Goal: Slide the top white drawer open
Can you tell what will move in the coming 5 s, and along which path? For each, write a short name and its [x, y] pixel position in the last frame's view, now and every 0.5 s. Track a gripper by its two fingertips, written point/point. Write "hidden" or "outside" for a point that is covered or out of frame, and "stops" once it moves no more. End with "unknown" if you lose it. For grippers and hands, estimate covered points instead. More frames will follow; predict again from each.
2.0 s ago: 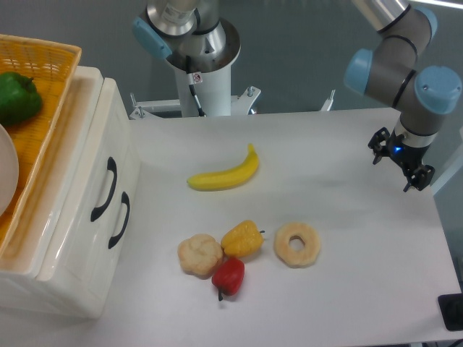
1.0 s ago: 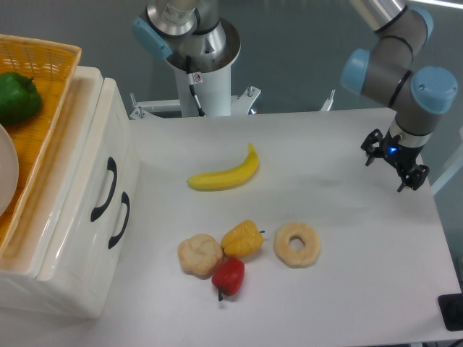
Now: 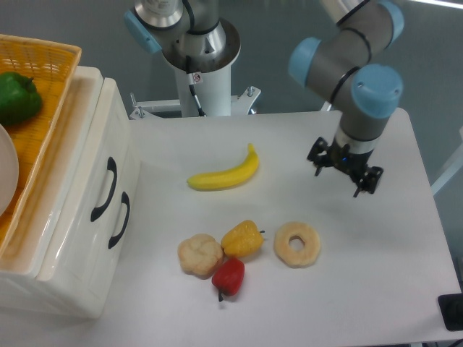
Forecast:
gripper: [356, 192]/[320, 173] [314, 205]/[274, 192] [269, 207]/[228, 198] [216, 194]/[174, 182] [201, 188]/[159, 174] [173, 187]/[129, 175] [158, 192]/[115, 179] [155, 195]/[111, 182] [150, 198]/[107, 185] [147, 201]/[104, 188] [149, 202]/[106, 189]

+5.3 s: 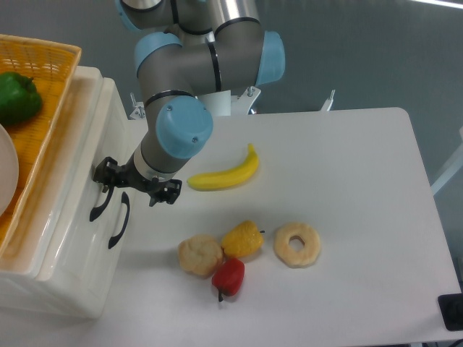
white drawer with black handle: [41, 182] [39, 181] [40, 181] [45, 181] [47, 182] [50, 184] [56, 184] [62, 184] [71, 184] [79, 184] [89, 186]
gripper: [149, 202]/[107, 189] [151, 200]/[108, 187] [151, 201]/[108, 187] [159, 200]/[116, 186] [160, 201]/[117, 187] [165, 205]/[122, 192] [172, 204]/[129, 192] [179, 204]/[136, 192] [187, 203]/[144, 191] [196, 204]/[153, 192] [207, 204]/[164, 193]

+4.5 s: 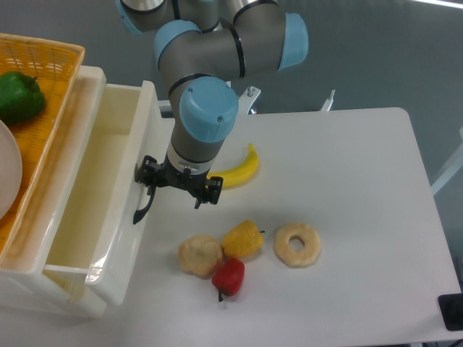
white drawer with black handle: [79, 184] [89, 186] [98, 186] [107, 187] [119, 187] [125, 189] stops
gripper: [196, 204]/[153, 192] [207, 204]/[164, 193] [214, 204]/[171, 193] [225, 204]/[182, 193] [237, 203]/[194, 193] [243, 204]/[201, 195] [243, 207]/[201, 198] [241, 207]/[200, 198] [241, 206]/[201, 197] [255, 208]/[214, 197] [305, 219]/[262, 203]

